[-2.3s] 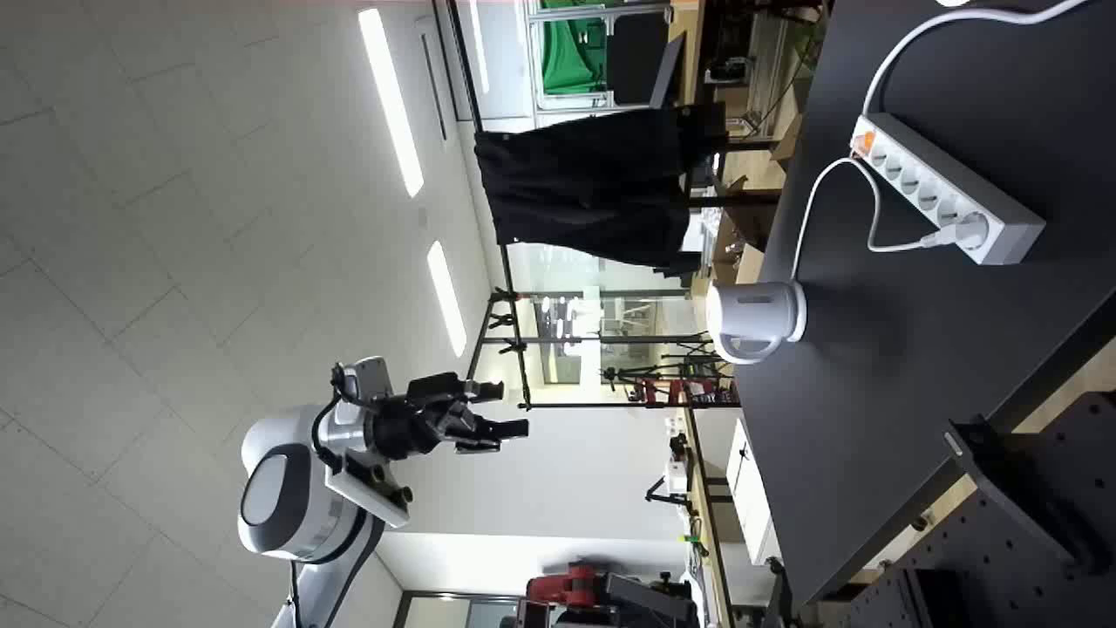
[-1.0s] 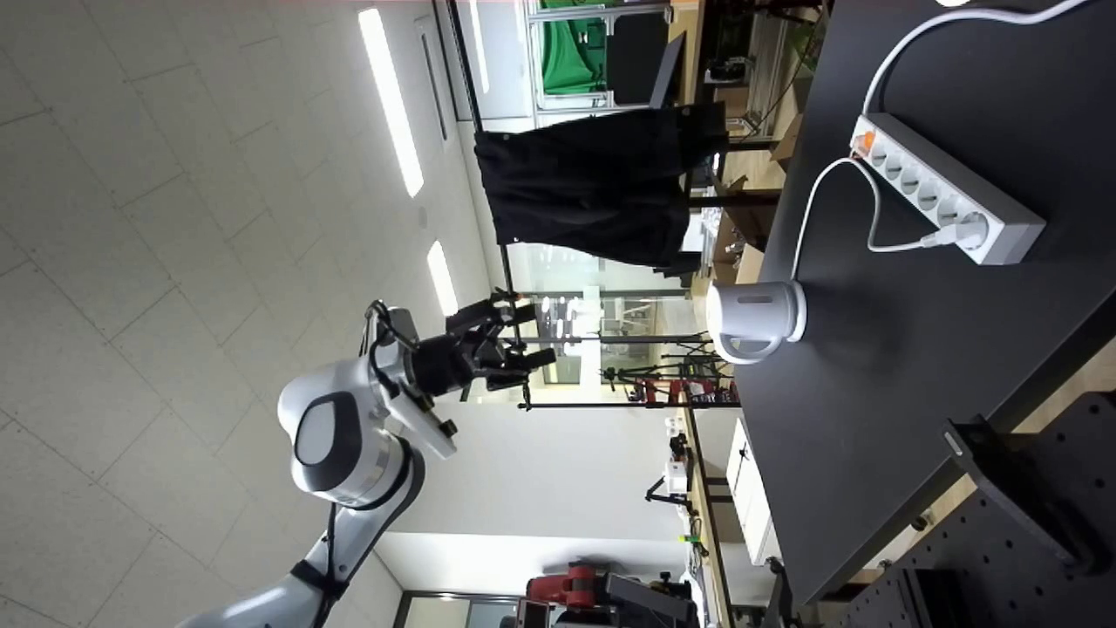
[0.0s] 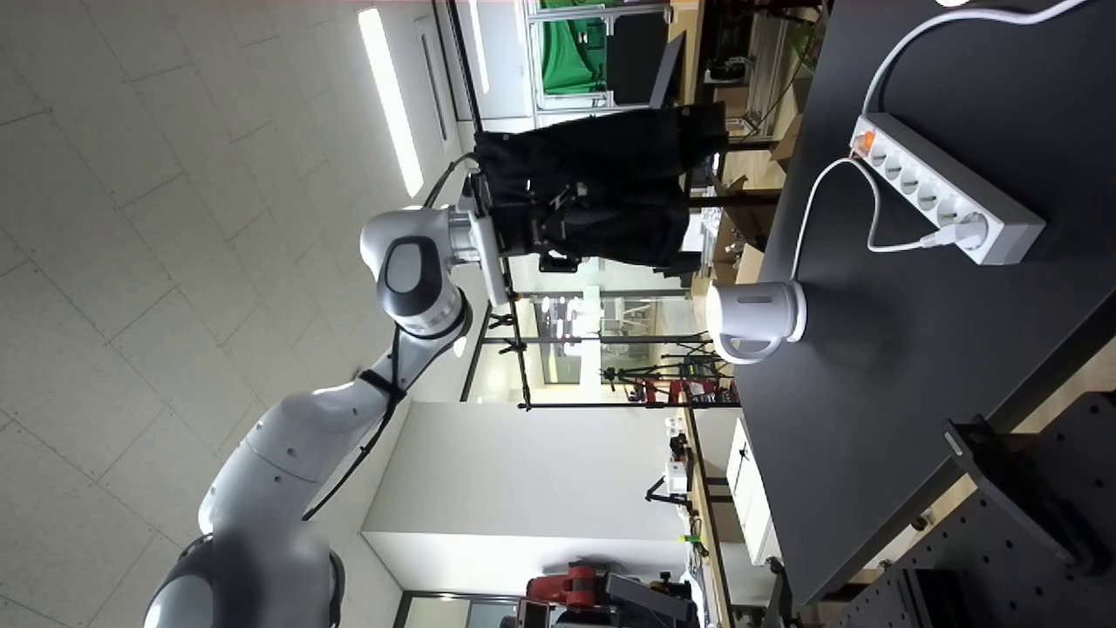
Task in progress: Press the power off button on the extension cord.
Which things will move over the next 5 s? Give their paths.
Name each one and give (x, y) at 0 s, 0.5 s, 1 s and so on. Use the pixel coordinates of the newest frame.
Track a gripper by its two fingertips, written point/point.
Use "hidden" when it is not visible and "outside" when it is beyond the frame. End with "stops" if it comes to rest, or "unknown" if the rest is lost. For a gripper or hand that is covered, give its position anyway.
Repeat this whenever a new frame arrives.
gripper: (605, 193)/(607, 246) (627, 162)/(620, 219) (625, 163)/(618, 220) (630, 144)/(625, 200) (680, 118)/(675, 158) (744, 109)/(742, 120) (789, 102)/(789, 102) (788, 103)/(788, 103) (842, 119)/(842, 120) (861, 128)/(860, 129) (862, 129)/(861, 129)

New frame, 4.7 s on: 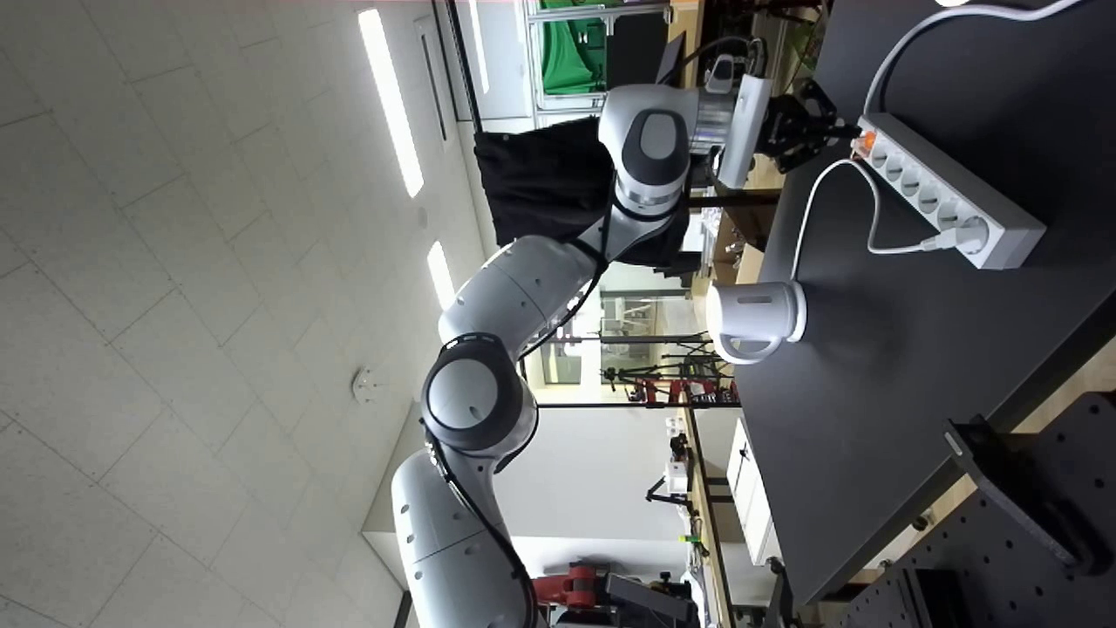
white power strip: (949, 194) (949, 194) (949, 194) (949, 194) (949, 194) (949, 194) (949, 192) (953, 189) (961, 184) (970, 180) (980, 183)
gripper: (862, 127)/(862, 128) (861, 127)/(861, 128) (857, 122)/(856, 123) (868, 129)/(867, 129) (869, 129)/(869, 130) (870, 128)/(869, 129) (870, 128)/(870, 128) (874, 120)/(873, 121) (878, 112)/(878, 113) (884, 110)/(884, 111) (887, 116)/(887, 117)

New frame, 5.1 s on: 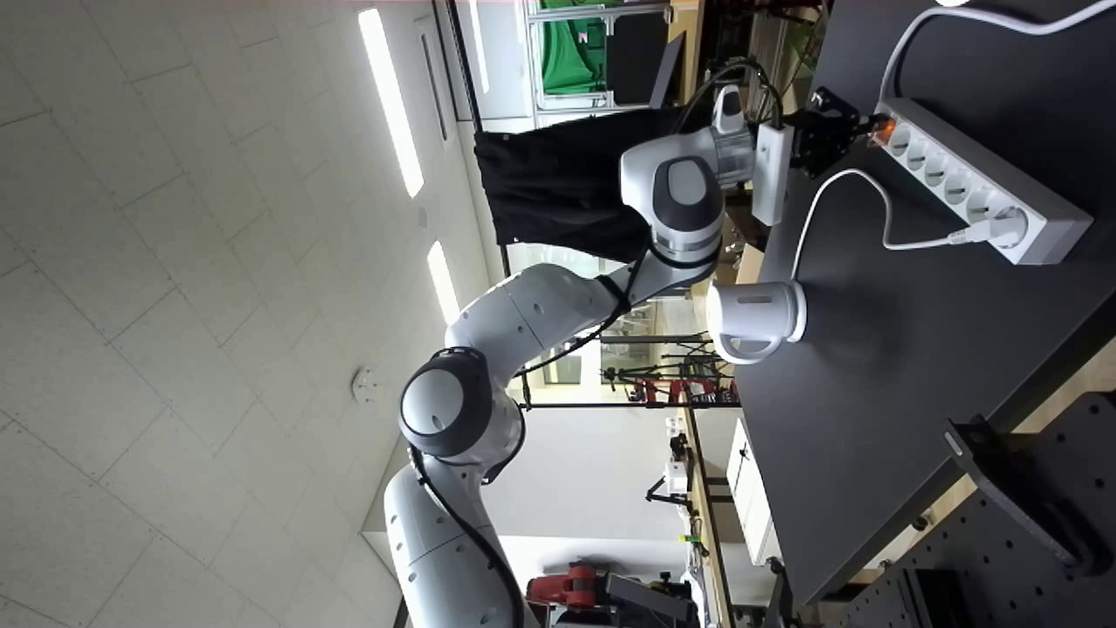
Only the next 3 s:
white power strip: (982, 183) (983, 185) (999, 179) (1012, 168) (1025, 157) (1020, 153) (1017, 152)
gripper: (887, 117)/(887, 117) (888, 119)/(887, 119) (894, 113)/(894, 113) (919, 107)/(919, 107) (920, 107)/(919, 107) (905, 110)/(905, 111) (816, 122)/(815, 125)

